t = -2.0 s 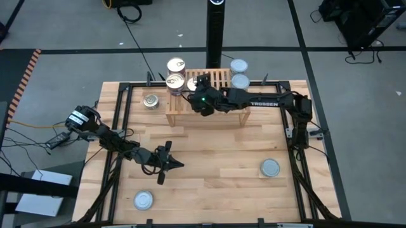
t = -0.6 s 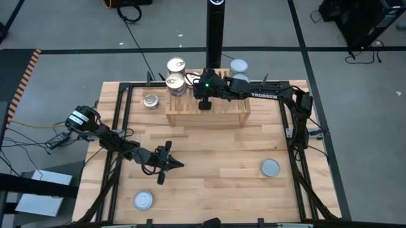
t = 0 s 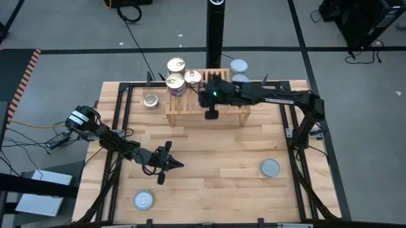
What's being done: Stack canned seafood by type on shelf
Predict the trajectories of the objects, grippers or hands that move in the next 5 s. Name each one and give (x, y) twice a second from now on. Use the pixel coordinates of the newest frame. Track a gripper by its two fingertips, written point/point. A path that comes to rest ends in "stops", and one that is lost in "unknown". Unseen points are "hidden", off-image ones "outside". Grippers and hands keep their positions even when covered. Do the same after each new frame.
blue-lidded can: (143, 200) (143, 200) (143, 200) (143, 200) (143, 200) (143, 200) (143, 200) (143, 200) (147, 199) (168, 181) (185, 170)
robot's left gripper: (184, 166)/(184, 166) (186, 165)/(186, 165) (190, 162)/(190, 162) (191, 160)/(191, 160) (190, 160)/(190, 160) (177, 176)/(177, 176) (162, 186)/(162, 186) (143, 197)/(143, 198) (150, 197)/(150, 197) (175, 172)/(175, 172) (195, 161)/(195, 161)
robot's right gripper: (200, 96)/(200, 95) (227, 150)/(227, 150) (258, 179)/(258, 178) (273, 173)/(273, 173) (272, 170)/(272, 170) (265, 167)/(266, 167) (222, 176)/(222, 176) (215, 160)/(215, 160) stops

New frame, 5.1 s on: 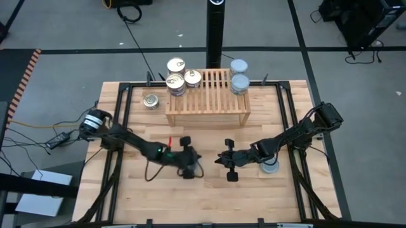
robot's left gripper: (200, 157)/(200, 157) (206, 152)/(206, 152) (192, 152)/(192, 152) (184, 156)/(185, 159) (181, 160)/(183, 163) (181, 161)/(182, 162) (181, 161)/(181, 161) (177, 157)/(177, 158) (176, 158)/(176, 158) (176, 155)/(176, 155) (176, 153)/(176, 153)
robot's right gripper: (215, 162)/(215, 162) (216, 163)/(216, 163) (212, 168)/(212, 166) (211, 166)/(211, 164) (211, 165)/(211, 164) (211, 165)/(211, 164) (210, 165)/(210, 164) (210, 166)/(210, 164) (206, 161)/(207, 156) (195, 168)/(197, 157) (185, 178)/(187, 164)

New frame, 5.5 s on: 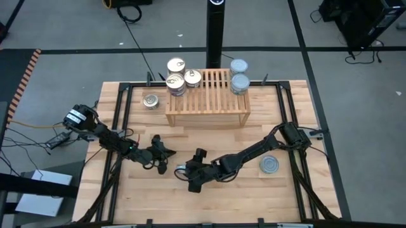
blue-lidded can: (185, 170) (188, 162) (191, 154) hidden hidden hidden hidden hidden hidden hidden (221, 80)
robot's right gripper: (184, 175)/(187, 163) (186, 174)/(187, 167) (190, 166)/(191, 159) (203, 119)/(203, 113) (217, 86)/(216, 80) (220, 80)/(220, 74) (219, 83)/(219, 76) (219, 89)/(219, 78) (219, 91)/(219, 80) (220, 93)/(220, 92) (197, 125)/(197, 125)

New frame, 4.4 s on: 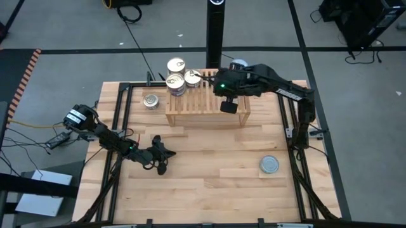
robot's left gripper: (176, 154)/(176, 154) (176, 155)/(176, 156) (176, 156)/(176, 156) (176, 156)/(176, 156) (178, 156)/(178, 156) (184, 153)/(184, 153) (183, 149)/(183, 150) (158, 120)/(158, 121) (157, 112)/(157, 112) (150, 101)/(150, 101) (152, 103)/(152, 103)
robot's right gripper: (224, 90)/(224, 89) (199, 119)/(199, 119) (195, 144)/(195, 144) (205, 152)/(205, 152) (210, 165)/(210, 165) (212, 149)/(212, 149) (211, 142)/(211, 141) (215, 138)/(215, 138) stops

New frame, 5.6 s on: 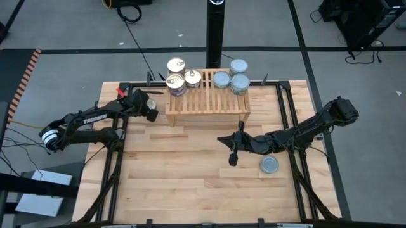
silver pull-tab can: (149, 106) (154, 111) (153, 117) (154, 125) (160, 141) (171, 153) (187, 165) (191, 166) stops
robot's left gripper: (148, 110)/(148, 110) (152, 117)/(152, 117) (151, 122)/(151, 122) (150, 127)/(151, 127) (157, 142)/(157, 142) (170, 157)/(171, 158) (185, 169)/(185, 169) (191, 169)/(191, 169) (188, 156)/(189, 160) stops

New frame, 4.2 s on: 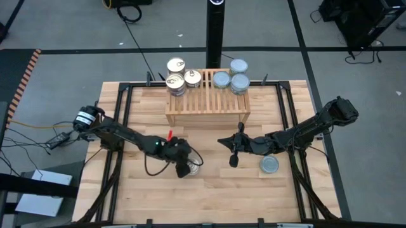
silver pull-tab can: (192, 167) (192, 166) (193, 164) (194, 159) (195, 156) (194, 155) (194, 155) (194, 155) (195, 156) (197, 156) (198, 155)
robot's left gripper: (188, 157)/(189, 160) (189, 157)/(189, 158) (191, 157)/(191, 157) (194, 152)/(194, 152) (194, 158)/(194, 158) (193, 151)/(193, 151) (193, 151)/(193, 151) (193, 152)/(193, 152) (194, 153)/(194, 153) (196, 153)/(196, 153) (198, 153)/(198, 153)
robot's right gripper: (218, 141)/(218, 140) (218, 141)/(218, 141) (218, 141)/(218, 141) (218, 141)/(218, 141) (218, 141)/(218, 141) (217, 147)/(217, 146) (207, 158)/(208, 153) (203, 159)/(204, 147) (202, 156)/(202, 144) (201, 158)/(201, 145) (201, 159)/(201, 149)

